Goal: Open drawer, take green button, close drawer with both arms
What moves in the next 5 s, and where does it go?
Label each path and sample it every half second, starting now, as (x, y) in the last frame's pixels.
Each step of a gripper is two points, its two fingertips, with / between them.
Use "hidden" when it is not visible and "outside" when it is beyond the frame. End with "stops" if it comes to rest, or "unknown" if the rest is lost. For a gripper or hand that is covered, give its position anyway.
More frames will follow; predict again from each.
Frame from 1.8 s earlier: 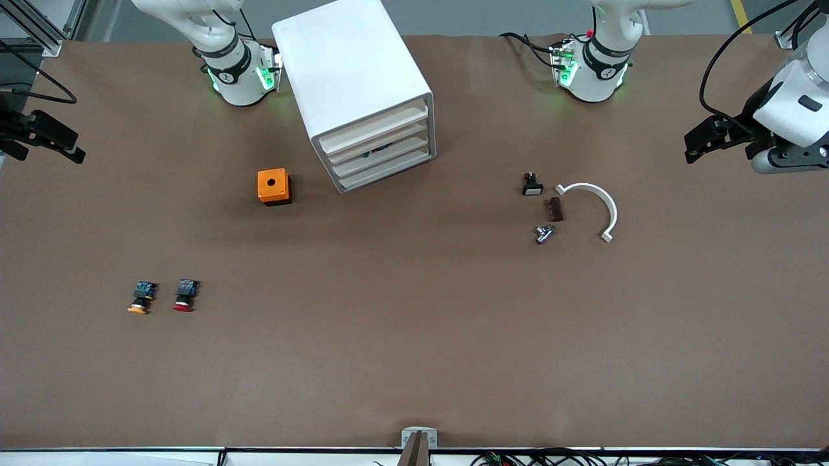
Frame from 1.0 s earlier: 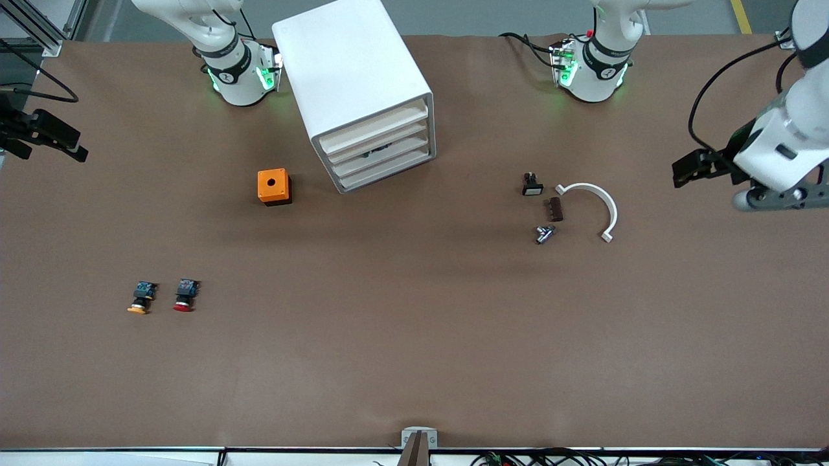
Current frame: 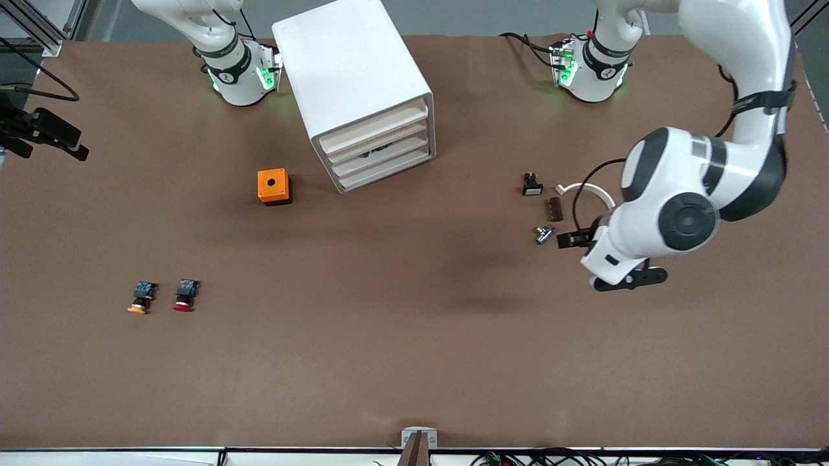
white drawer: (364, 119) (364, 119) (364, 119) (364, 119) (364, 119) (364, 119) (364, 119) (370, 132) (378, 148) (385, 164) (386, 166)
green push button: (377, 148) (377, 148) (377, 148) (377, 148) (377, 148) (377, 148) (377, 148) (383, 160) (390, 175) (397, 189) (398, 192)
robot's left gripper: (569, 241)/(610, 234) (513, 239)/(548, 219) (479, 226)/(499, 195) (448, 208)/(453, 175) (411, 175)/(407, 151) (398, 160)/(393, 144) (394, 151)/(393, 147) (401, 166)/(400, 163) (417, 195)/(417, 191) (431, 221)/(427, 200) (476, 268)/(469, 237)
robot's right gripper: (32, 154)/(85, 156) (32, 154)/(85, 156) (33, 150)/(85, 152) (34, 151)/(86, 153) (34, 150)/(87, 153) (37, 149)/(90, 149) (34, 142)/(87, 143) (44, 178)/(100, 179) (68, 203)/(120, 205) (161, 194)/(201, 211) (298, 179)/(327, 204)

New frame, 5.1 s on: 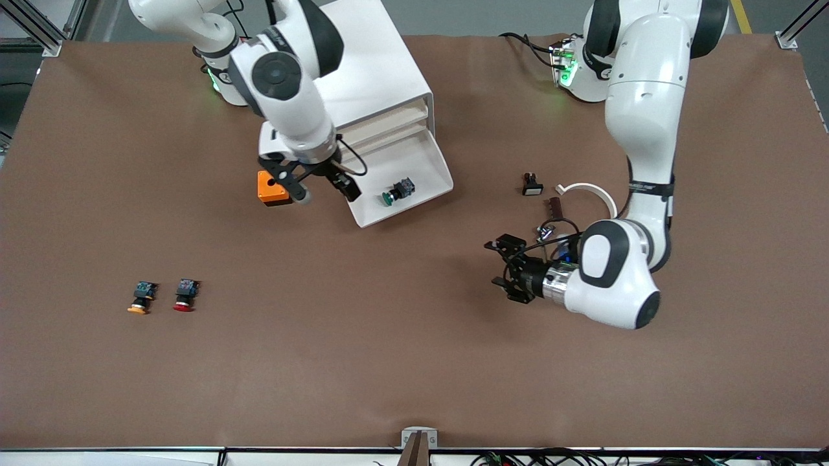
green push button: (398, 192) (398, 192) (398, 192) (398, 192) (398, 192) (398, 192) (397, 193) (375, 212) (307, 274) (245, 293) (222, 294)
robot's left gripper: (493, 278)/(485, 245) (555, 287)/(553, 248) (592, 282)/(600, 239) (602, 272)/(627, 237) (578, 263)/(611, 237) (562, 260)/(597, 236) (534, 261)/(569, 241) (490, 270)/(524, 254) (440, 263)/(473, 252) (405, 238)/(437, 229) (378, 209)/(410, 201)
robot's right gripper: (323, 173)/(350, 197) (362, 172)/(385, 197) (382, 175)/(402, 201) (389, 178)/(408, 203) (395, 177)/(412, 200) (396, 181)/(410, 198) (400, 185)/(408, 196) (373, 206)/(384, 218) (306, 263)/(321, 270) (242, 284)/(257, 287) (216, 288)/(230, 290)

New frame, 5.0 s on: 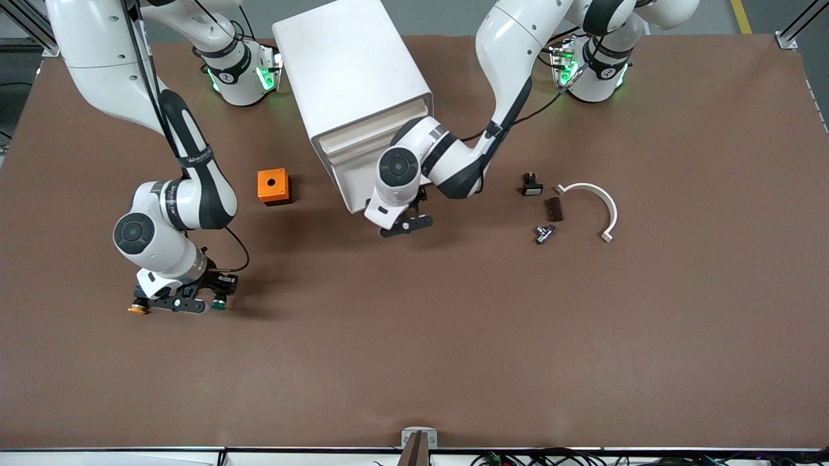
white drawer: (380, 153) (373, 139) (367, 125) stops
robot's left gripper: (378, 209)/(410, 201) (361, 183)/(392, 175) (358, 176)/(388, 167) (372, 206)/(403, 193) (426, 248)/(461, 231) (543, 283)/(577, 257) (645, 280)/(684, 253) (738, 218)/(794, 202) (770, 169)/outside (770, 155)/outside (762, 128)/(825, 117)
robot's right gripper: (216, 288)/(230, 290) (218, 288)/(232, 290) (228, 287)/(242, 289) (224, 287)/(245, 289) (189, 289)/(225, 292) (135, 266)/(175, 267) (83, 233)/(129, 234) (70, 222)/(117, 223) (69, 221)/(116, 222) (49, 219)/(99, 221) (25, 190)/(78, 193)

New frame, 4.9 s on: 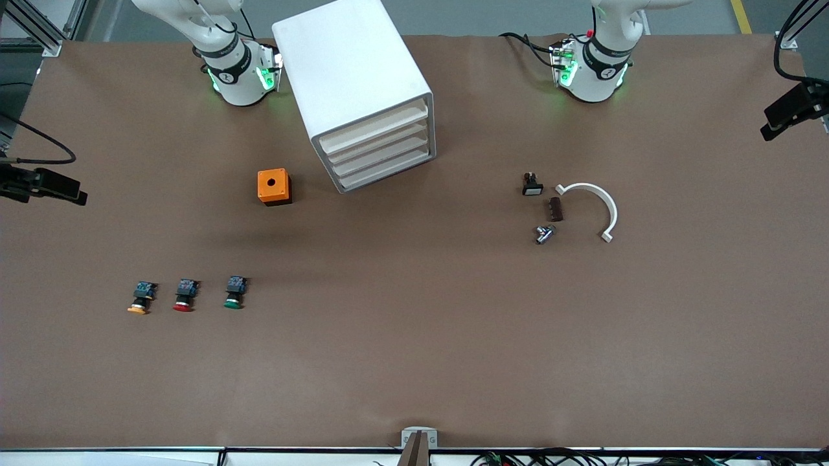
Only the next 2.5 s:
robot's left gripper: (766, 136)/(828, 125) (728, 137)/(787, 130) (703, 131)/(759, 127) (701, 136)/(756, 133) (698, 144)/(753, 140) (697, 146)/(752, 143)
robot's right gripper: (30, 197)/(83, 200) (13, 174)/(68, 177) (13, 158)/(68, 161) (18, 151)/(72, 153) stops

